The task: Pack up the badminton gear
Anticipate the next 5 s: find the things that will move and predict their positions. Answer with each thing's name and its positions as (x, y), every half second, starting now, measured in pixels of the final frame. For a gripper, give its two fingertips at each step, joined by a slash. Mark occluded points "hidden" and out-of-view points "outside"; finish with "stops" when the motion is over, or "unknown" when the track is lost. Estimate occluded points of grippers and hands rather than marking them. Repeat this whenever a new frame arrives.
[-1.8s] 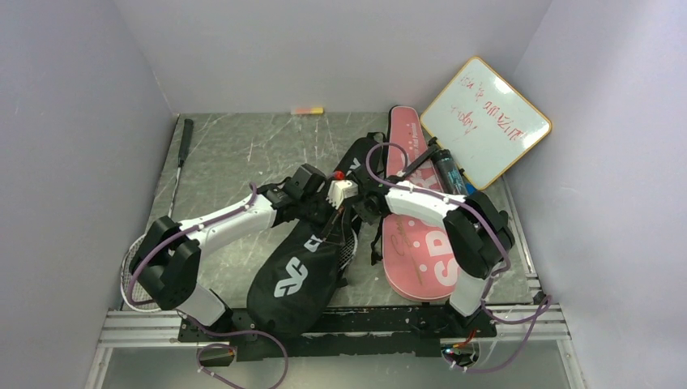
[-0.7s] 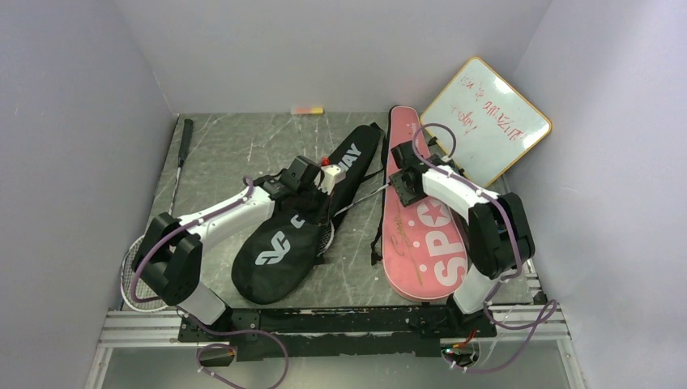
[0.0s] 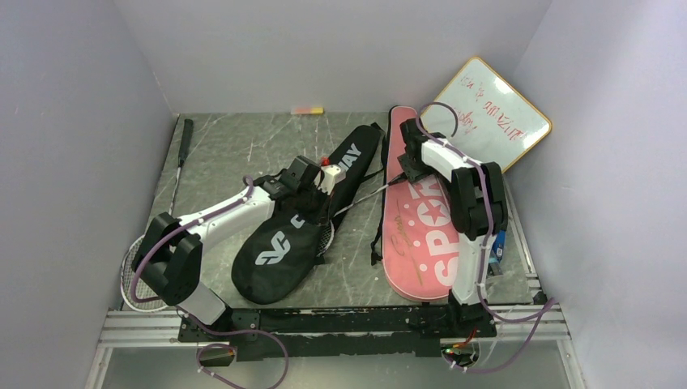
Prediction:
black Crossway racket bag: (299, 226) (297, 222) (293, 239) (299, 248) (298, 250) (298, 250) (298, 250) (298, 252) (303, 253) stops
white badminton racket, black grip: (343, 210) (339, 212) (334, 222) (334, 235) (337, 238) (337, 240) (337, 240) (335, 241) (329, 242) stops
robot's left gripper: (327, 223)/(327, 223) (326, 223)/(326, 223) (327, 237)/(327, 237) (337, 246)/(339, 249) (333, 193)/(354, 211) (335, 185)/(359, 198) (342, 192)/(359, 201) (350, 200)/(350, 200) (366, 203)/(366, 203) (372, 208)/(372, 208) (359, 193)/(359, 193)
robot's right gripper: (406, 170)/(412, 180) (402, 179)/(405, 184) (380, 184)/(384, 189) (387, 186)/(391, 192) (386, 191)/(391, 197) (389, 192)/(393, 198) (388, 191)/(392, 196) (386, 193)/(389, 198) (383, 189)/(387, 194) (379, 183)/(383, 189) (377, 182)/(380, 187)

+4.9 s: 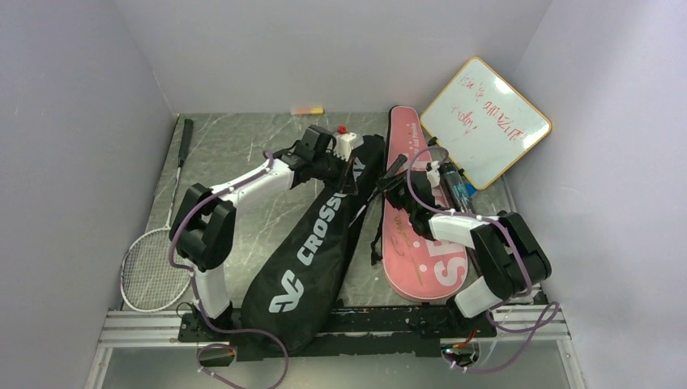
black Crossway racket bag: (307, 256) (309, 259) (313, 257) (325, 252) (334, 254) (367, 261) (385, 261) (348, 249) (327, 229) (320, 243) (316, 245)
white badminton racket, black grip: (330, 245) hidden hidden hidden hidden hidden hidden (352, 244) (331, 228) hidden hidden
robot's left gripper: (358, 193)/(358, 193) (364, 199)/(364, 199) (366, 193)/(366, 193) (374, 179)/(374, 179) (383, 178)/(383, 178) (387, 172)/(387, 172) (394, 170)/(394, 170) (387, 172)/(387, 172) (373, 170)/(373, 170) (381, 186)/(381, 186) (380, 195)/(380, 195)
robot's right gripper: (378, 183)/(381, 188) (367, 185)/(371, 189) (365, 178)/(368, 182) (376, 164)/(379, 169) (380, 164)/(383, 169) (376, 178)/(379, 183) (389, 179)/(392, 184) (404, 174)/(407, 179) (396, 174)/(399, 179) (380, 184)/(389, 196) (409, 177)/(418, 193)

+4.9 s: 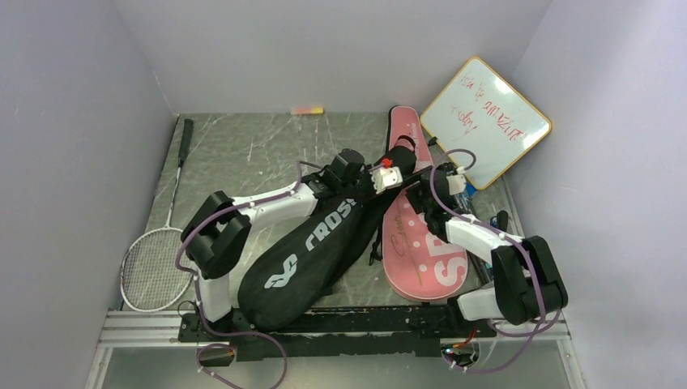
black Crossway racket bag: (317, 245) (315, 247) (315, 247) (319, 243) (327, 238) stops
robot's left gripper: (380, 192)/(380, 192) (382, 199)/(382, 199) (382, 199)/(382, 199) (381, 198)/(381, 198) (375, 168)/(380, 178) (373, 166)/(384, 188) (334, 139)/(355, 154) (244, 142)/(270, 145) (184, 164)/(211, 159) (164, 161)/(185, 155) (180, 171)/(191, 169)
robot's right gripper: (402, 178)/(410, 193) (409, 185)/(415, 195) (395, 189)/(399, 195) (396, 191)/(396, 191) (409, 177)/(409, 178) (410, 178)/(410, 179) (410, 179)/(410, 179) (410, 178)/(410, 178) (407, 177)/(407, 177) stops

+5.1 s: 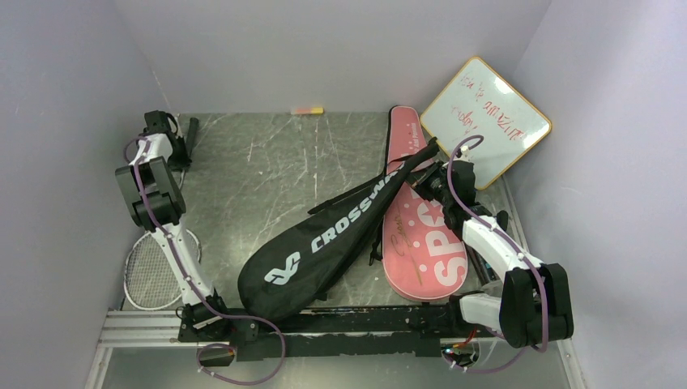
white badminton racket, black grip: (170, 226) (196, 217) (240, 162) (302, 163) (309, 192) (310, 192) (311, 192) (374, 166) (458, 151) (522, 151) (549, 159)
robot's left gripper: (183, 171)/(187, 170) (197, 166)/(197, 166) (247, 100)/(248, 100) (332, 109)/(332, 110) (342, 145)/(342, 145) (342, 145)/(342, 145) (342, 146)/(344, 147) (331, 138)/(346, 155) (345, 166)/(357, 177) (356, 208)/(369, 233) (358, 232)/(370, 258)
robot's right gripper: (404, 176)/(404, 176) (404, 176)/(404, 176) (404, 183)/(405, 184) (404, 168)/(416, 180) (342, 182)/(352, 178) (311, 191)/(317, 188) (313, 179)/(314, 179) (373, 161)/(373, 162) (440, 159)/(440, 159) (483, 170)/(483, 170) (507, 178)/(508, 178)

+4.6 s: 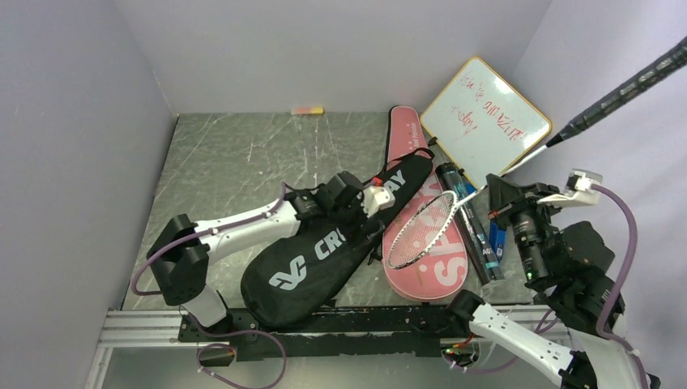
black Crossway racket bag: (328, 243) (328, 243) (328, 237) (328, 223) (326, 220) (324, 218) (330, 215) (335, 211) (329, 206) (324, 207) (320, 212)
white badminton racket, black grip: (539, 152) (553, 162) (543, 161) (511, 156) (467, 169) (432, 180) (423, 182) (393, 187) (361, 189) (340, 196) (332, 206)
robot's left gripper: (356, 215)/(370, 241) (356, 233)/(368, 258) (358, 246)/(359, 248) (348, 208)/(348, 208) (335, 200)/(335, 200) (328, 197)/(328, 197) (329, 195)/(329, 195) (336, 195)/(336, 195) (334, 191)/(334, 191) (326, 189)/(326, 189) (323, 186)/(323, 186)
robot's right gripper: (492, 174)/(493, 174) (507, 179)/(507, 179) (513, 180)/(514, 180) (474, 173)/(475, 173) (424, 175)/(424, 175) (425, 177)/(426, 177) (419, 178)/(420, 178) (390, 181)/(390, 182) (347, 192)/(348, 192) (328, 191)/(329, 191) (335, 199)/(346, 208)

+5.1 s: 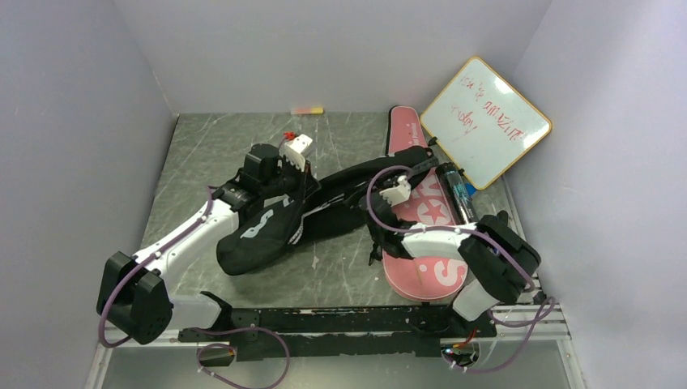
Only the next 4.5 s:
black Crossway racket bag: (317, 211) (304, 213) (305, 211) (318, 204) (326, 201) (310, 218) (305, 226) (306, 228) (315, 215) (320, 226)
white badminton racket, black grip: (327, 206) (316, 205) (317, 203) (329, 197) (334, 195) (320, 212) (317, 219) (320, 219) (321, 209) (329, 217)
robot's left gripper: (320, 185)/(320, 185) (312, 184)/(312, 184) (313, 184)/(313, 184) (319, 178)/(319, 178) (319, 178)/(319, 178) (313, 175)/(322, 181) (343, 194)/(353, 213) (349, 203)/(349, 203) (326, 169)/(326, 169) (341, 182)/(346, 189)
robot's right gripper: (346, 190)/(359, 202) (375, 174)/(389, 189) (415, 180)/(419, 185) (405, 181)/(411, 189) (409, 179)/(409, 180) (390, 185)/(390, 186) (387, 192)/(387, 192) (388, 196)/(388, 196) (405, 190)/(405, 190) (405, 194)/(405, 194)

